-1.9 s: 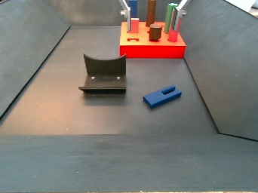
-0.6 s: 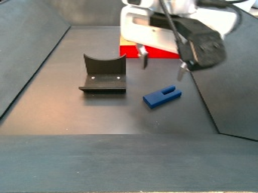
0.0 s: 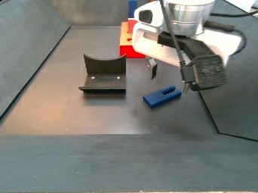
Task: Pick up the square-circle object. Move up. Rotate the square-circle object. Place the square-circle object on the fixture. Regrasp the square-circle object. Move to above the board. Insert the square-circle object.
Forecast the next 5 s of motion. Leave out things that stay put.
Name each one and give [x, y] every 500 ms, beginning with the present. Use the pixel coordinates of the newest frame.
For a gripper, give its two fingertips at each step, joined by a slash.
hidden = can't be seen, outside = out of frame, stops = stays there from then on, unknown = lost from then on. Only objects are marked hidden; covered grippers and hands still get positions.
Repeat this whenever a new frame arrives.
blue two-pronged square-circle block: [162, 97] [162, 97] [162, 97] [162, 98] [163, 99] [163, 98] [163, 84] [156, 73] [154, 70] [153, 67] [152, 65]
gripper: [154, 78]/[183, 90] [155, 83]/[182, 95] [155, 87]/[180, 99] [162, 90]/[173, 95] [163, 90]/[175, 96] [163, 88]/[175, 93] [163, 76]/[175, 82] [157, 65]/[170, 71] [159, 63]/[169, 70] [161, 63]/[167, 71] [163, 63]/[165, 71]

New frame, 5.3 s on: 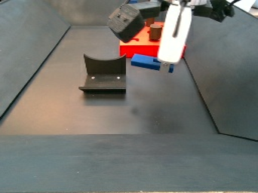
blue two-pronged square-circle block: [152, 63] [155, 61] [157, 60] [160, 58] [164, 59] [163, 66] [162, 74] [160, 82] [159, 85] stops
gripper: [165, 63]/[163, 71] [167, 64]/[161, 70] [169, 65]/[159, 69] [170, 66]/[157, 68] [171, 67]/[156, 67] [170, 76]/[156, 75] [168, 84]/[155, 84] [167, 89]/[154, 89] [174, 86]/[145, 86] [177, 74]/[146, 74] [179, 63]/[148, 65]

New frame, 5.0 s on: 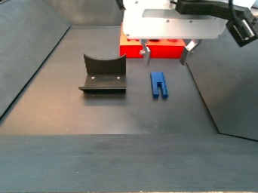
gripper: [179, 63]/[148, 65] [176, 64]/[151, 72] [172, 62]/[155, 76] [167, 60]/[161, 78] [161, 60]/[167, 79] [156, 60]/[172, 78] [152, 61]/[177, 77] [149, 63]/[179, 74] [148, 66]/[180, 71] [148, 68]/[180, 70] [148, 78]/[178, 79]

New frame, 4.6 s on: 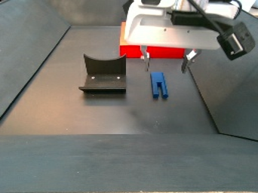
blue two-pronged square-circle block: [159, 85] [159, 85] [159, 85] [160, 85] [161, 78] [162, 67] [164, 55] [167, 42] [169, 27] [154, 23] [138, 23]
gripper: [148, 69]/[180, 71] [147, 80]/[178, 81] [146, 87]/[176, 88] [146, 92]/[174, 92] [154, 86]/[167, 87] [155, 75]/[169, 75] [156, 63]/[171, 64] [159, 49]/[174, 51] [161, 32]/[178, 34] [146, 31]/[163, 32] [127, 30]/[144, 31]

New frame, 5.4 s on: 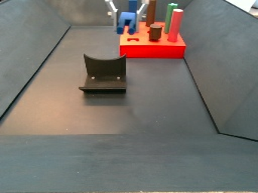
blue two-pronged square-circle block: [127, 23] [115, 17] [112, 26] [108, 35] [105, 46] [105, 66] [104, 70] stops
gripper: [117, 29]/[133, 30] [107, 26]/[123, 27] [100, 25]/[117, 25] [97, 33]/[112, 33] [99, 57]/[113, 57] [98, 75]/[111, 75] [89, 77]/[118, 77] [86, 61]/[117, 60] [83, 45]/[116, 44] [83, 13]/[117, 11] [84, 7]/[118, 5]

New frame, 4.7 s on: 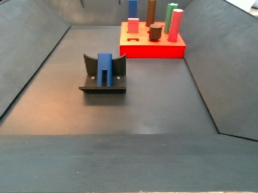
blue two-pronged square-circle block: [104, 70] [104, 70] [104, 70] [104, 70] [104, 70] [104, 70] [104, 70] [104, 70] [108, 67] [120, 56] [135, 40]
gripper: [84, 5]/[118, 3] [84, 8]/[118, 5] [84, 9]/[118, 5] [84, 8]/[119, 5] [84, 5]/[120, 4] [84, 10]/[120, 7] [89, 36]/[122, 33] [92, 57]/[122, 54] [101, 68]/[114, 67] [112, 55]/[126, 54] [131, 35]/[146, 34]

